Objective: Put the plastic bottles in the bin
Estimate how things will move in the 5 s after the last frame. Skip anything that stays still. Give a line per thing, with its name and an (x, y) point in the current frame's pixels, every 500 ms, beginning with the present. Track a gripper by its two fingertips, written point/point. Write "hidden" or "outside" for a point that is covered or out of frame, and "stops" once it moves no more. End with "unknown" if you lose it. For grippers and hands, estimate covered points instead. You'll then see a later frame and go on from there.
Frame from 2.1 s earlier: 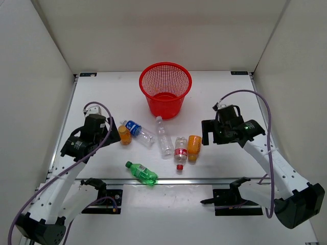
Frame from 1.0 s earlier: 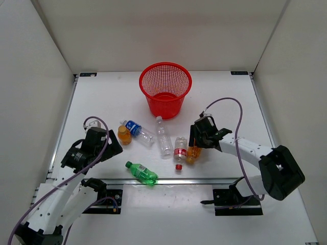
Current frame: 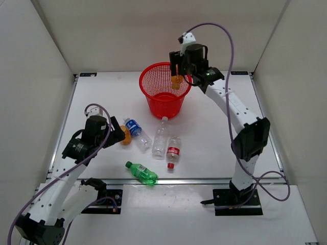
orange juice bottle: (176, 76) (170, 88) (164, 96) (164, 97) (163, 99) (161, 98) (163, 100) stops
small orange juice bottle: (125, 135) (125, 135) (125, 135) (124, 127) (125, 82) (169, 92) stops
clear bottle with red label: (173, 152) (173, 151) (173, 151) (173, 151) (173, 151) (173, 151) (173, 151) (175, 139) (181, 104) (186, 71) (179, 87)
clear bottle with blue label: (137, 134) (138, 134) (139, 134) (139, 134) (137, 134) (133, 137) (128, 141) (128, 141) (129, 140) stops
left gripper: (113, 117)/(124, 137) (118, 116)/(127, 136) (123, 117)/(130, 135) (125, 112)/(131, 129) (128, 70)/(137, 92) (167, 59)/(172, 81) (133, 90)/(142, 112) (113, 120)/(124, 140) (113, 123)/(124, 143) (114, 126)/(124, 145) (116, 125)/(127, 142)
right gripper: (173, 76)/(182, 75) (187, 89)/(199, 89) (205, 101)/(219, 102) (218, 115)/(232, 118) (217, 134)/(230, 137) (201, 144)/(214, 144) (179, 151)/(190, 148) (171, 145)/(181, 142) (176, 114)/(186, 113) (181, 84)/(190, 85) (174, 85)/(185, 84)

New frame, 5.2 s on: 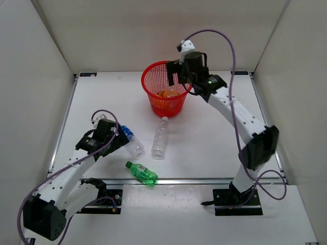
clear bottle with blue label: (131, 140) (129, 138) (125, 125) (150, 97) (169, 85) (168, 88) stops
clear unlabelled bottle: (160, 138) (160, 138) (160, 138) (160, 138) (160, 138) (160, 138) hidden hidden (181, 86) (169, 84) (164, 85)
left gripper: (118, 124)/(128, 141) (127, 121)/(135, 135) (128, 110)/(135, 125) (152, 82)/(159, 98) (171, 58)/(178, 79) (121, 100)/(137, 115) (106, 130)/(125, 144) (110, 133)/(126, 149) (113, 127)/(128, 144) (117, 129)/(128, 148) (122, 142)/(135, 162)
right gripper: (171, 85)/(182, 84) (214, 117)/(226, 119) (221, 134)/(233, 138) (214, 142)/(226, 144) (202, 148)/(214, 148) (170, 145)/(181, 142) (157, 143)/(165, 142) (167, 156)/(175, 155) (177, 102)/(187, 103) (162, 88)/(173, 87) (175, 100)/(186, 99)

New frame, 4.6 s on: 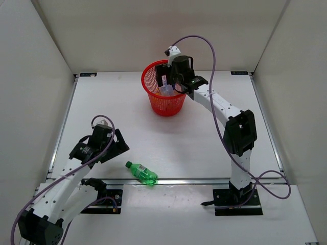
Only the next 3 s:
green plastic bottle: (143, 173) (143, 173) (145, 177) (149, 169) (158, 99) (158, 79) (158, 86)
left gripper: (118, 130)/(128, 149) (123, 145)/(137, 165) (136, 153)/(145, 168) (144, 147)/(151, 160) (150, 78)/(159, 90) (155, 50)/(162, 68) (143, 55)/(151, 79)
right gripper: (159, 86)/(171, 85) (177, 102)/(189, 101) (206, 112)/(217, 114) (222, 119)/(232, 122) (222, 128)/(233, 131) (224, 132)/(235, 135) (222, 131)/(233, 133)

